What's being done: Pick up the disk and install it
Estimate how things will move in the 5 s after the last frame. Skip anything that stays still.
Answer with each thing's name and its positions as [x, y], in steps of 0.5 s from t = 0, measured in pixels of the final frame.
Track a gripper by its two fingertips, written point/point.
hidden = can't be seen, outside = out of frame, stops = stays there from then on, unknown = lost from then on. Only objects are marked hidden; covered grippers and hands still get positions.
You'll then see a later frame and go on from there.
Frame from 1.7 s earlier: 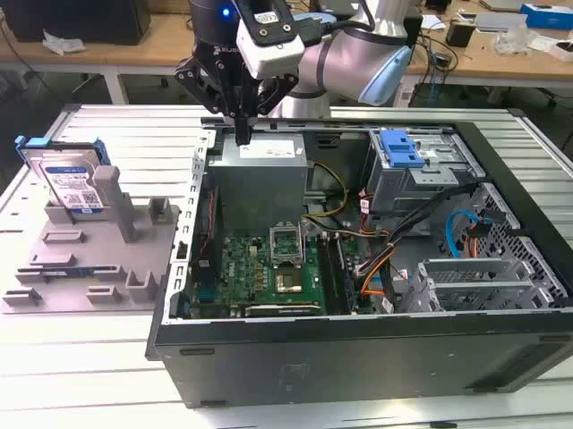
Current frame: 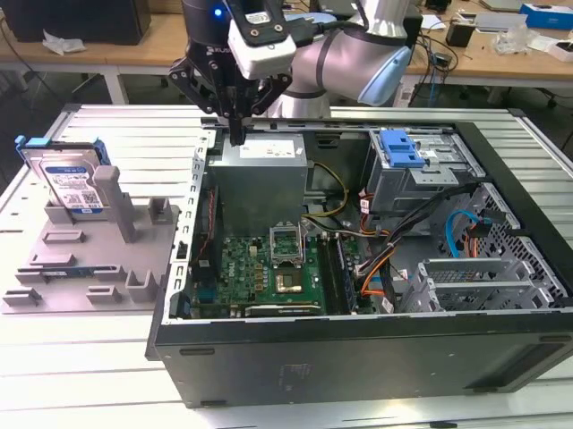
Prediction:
gripper: [239, 140]/[238, 140] [217, 138]/[216, 138] [193, 136]/[192, 136] [172, 132]/[171, 132] [156, 128]/[155, 128] [140, 124]/[139, 124] [121, 121]/[120, 121] [104, 119]/[104, 119] [88, 118]/[88, 118] [76, 117]/[75, 117] [75, 117]/[75, 117]

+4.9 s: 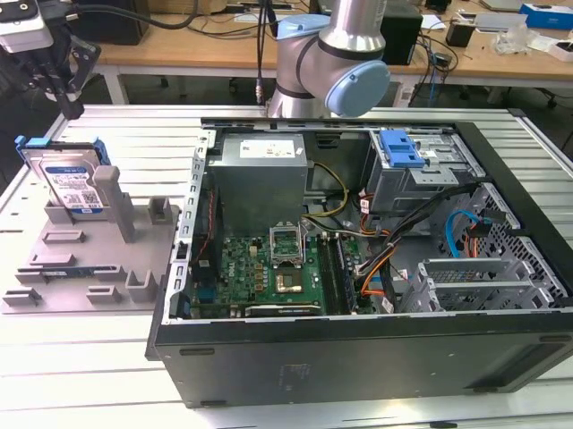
gripper: [75, 117]/[75, 117] [75, 117]/[75, 117] [75, 117]/[75, 117] [75, 117]/[74, 117] [74, 116]/[73, 117] [80, 115]/[64, 118] [84, 113]/[58, 120] [83, 113]/[58, 121] [82, 113]/[57, 122] stops

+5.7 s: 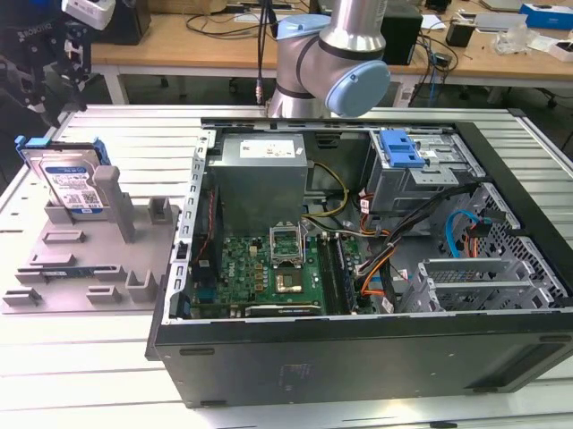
gripper: [78, 111]/[55, 125] [76, 111]/[55, 126] [74, 111]/[56, 127] [71, 111]/[54, 127] [67, 113]/[51, 130] [70, 115]/[55, 131] [70, 115]/[55, 131] [69, 115]/[54, 131] [64, 115]/[50, 131] [63, 115]/[51, 131] [59, 116]/[48, 132]

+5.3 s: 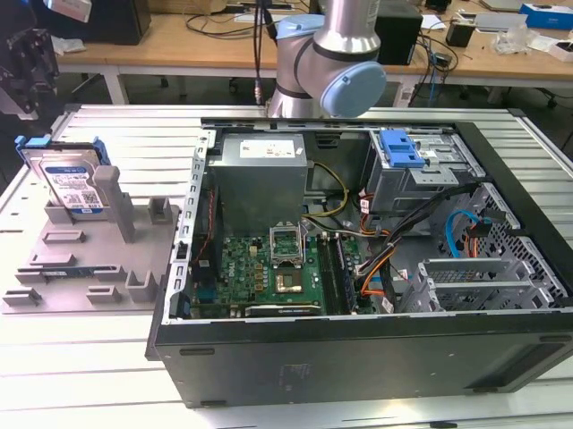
gripper: [55, 117]/[44, 133] [50, 119]/[39, 135] [46, 121]/[36, 138] [46, 124]/[36, 141] [47, 129]/[37, 146] [48, 132]/[38, 149] [47, 134]/[38, 151] stops

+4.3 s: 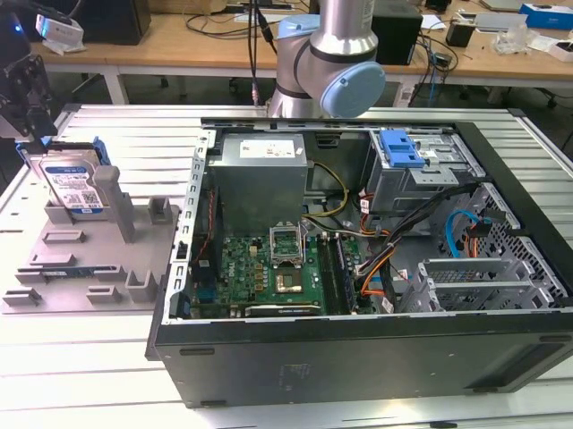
gripper: [49, 137]/[40, 154] [50, 137]/[41, 153] [51, 138]/[41, 155] [51, 140]/[41, 157] [51, 143]/[42, 160] [52, 146]/[43, 163] [53, 148]/[44, 165] stops

